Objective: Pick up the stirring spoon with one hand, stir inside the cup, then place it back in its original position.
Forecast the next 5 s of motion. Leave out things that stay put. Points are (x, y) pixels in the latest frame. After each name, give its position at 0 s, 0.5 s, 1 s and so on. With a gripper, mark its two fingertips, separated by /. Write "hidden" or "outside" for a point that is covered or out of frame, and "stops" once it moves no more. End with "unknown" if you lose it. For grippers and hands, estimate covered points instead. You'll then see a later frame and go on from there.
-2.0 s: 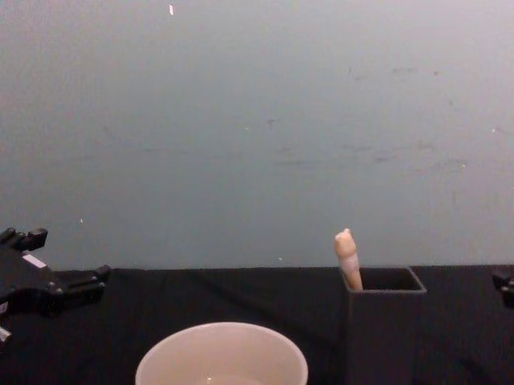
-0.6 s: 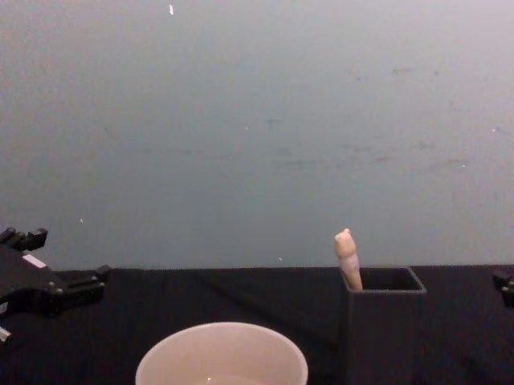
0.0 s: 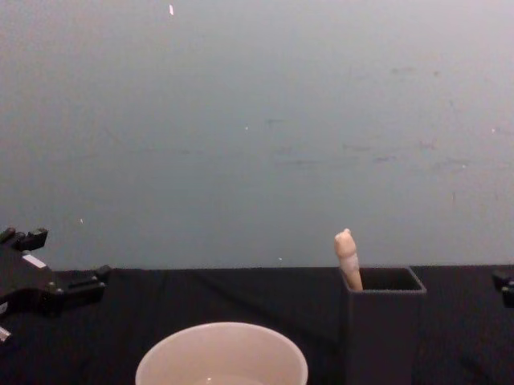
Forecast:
metal spoon with beige handle: (361, 306) (361, 306) (361, 306) (361, 306) (361, 306) (361, 306) (361, 306) (361, 306) (361, 306) (362, 304) (365, 286)
robot's right gripper: (502, 278)/outside (493, 268)/outside (440, 230)/(497, 200) (367, 243)/(419, 213) (329, 261)/(380, 233) (312, 267)/(363, 240) (312, 268)/(363, 240) (312, 267)/(363, 239) (313, 266)/(362, 240) (324, 260)/(351, 245) (334, 255)/(346, 249)

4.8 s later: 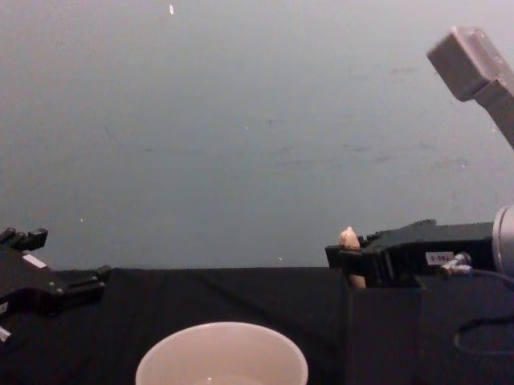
metal spoon with beige handle: (363, 303) (367, 259) (371, 215) (364, 177) (315, 165) (250, 226) (229, 287) (223, 314) (240, 315) (261, 324) (239, 341)
robot's right gripper: (333, 256)/(346, 248) (338, 248)/(350, 242) (359, 174)/(372, 171) (367, 96)/(380, 96) (318, 83)/(332, 83) (237, 153)/(251, 150) (216, 226)/(230, 220) (208, 258)/(222, 251) (224, 253)/(238, 246) (250, 259)/(264, 252) (231, 274)/(245, 266)

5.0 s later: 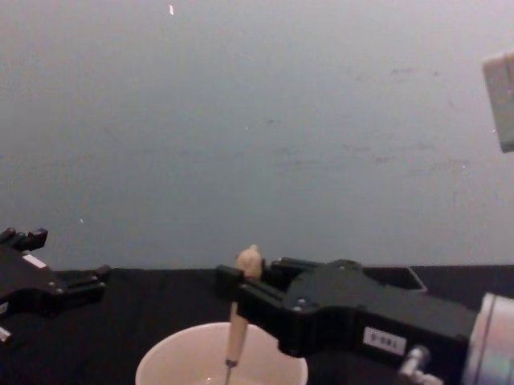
metal spoon with beige handle: (237, 342) (220, 335) (240, 320) (254, 315) (249, 337) (221, 336) (235, 317) (253, 313) (249, 332) (221, 337) (220, 310)
robot's right gripper: (228, 275)/(243, 267) (199, 268)/(215, 261) (219, 253)/(234, 246) (249, 255)/(263, 248) (238, 273)/(252, 265) (206, 272)/(221, 264) (219, 252)/(234, 246) (244, 249)/(258, 243) (245, 268)/(259, 261) (206, 275)/(221, 267) (203, 248)/(219, 242)

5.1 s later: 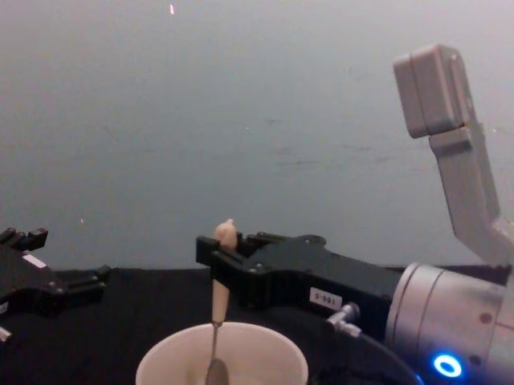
metal spoon with beige handle: (220, 306) (236, 302) (258, 233) (297, 169) (353, 175) (378, 209) (379, 262) (377, 299) (372, 304) (365, 305) (362, 306)
robot's right gripper: (207, 247)/(222, 240) (228, 246)/(243, 240) (241, 184)/(256, 180) (308, 62)/(324, 63) (365, 98)/(381, 97) (373, 138)/(389, 136) (366, 209)/(381, 206) (362, 246)/(377, 242) (361, 249)/(376, 245) (347, 251)/(387, 241) (335, 254)/(399, 238)

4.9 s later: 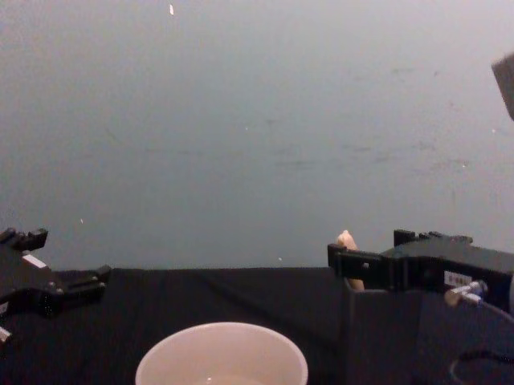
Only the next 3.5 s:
robot's right gripper: (335, 254)/(399, 238) (348, 184)/(412, 179) (424, 211)/(491, 205) (429, 295)/(495, 283) stops

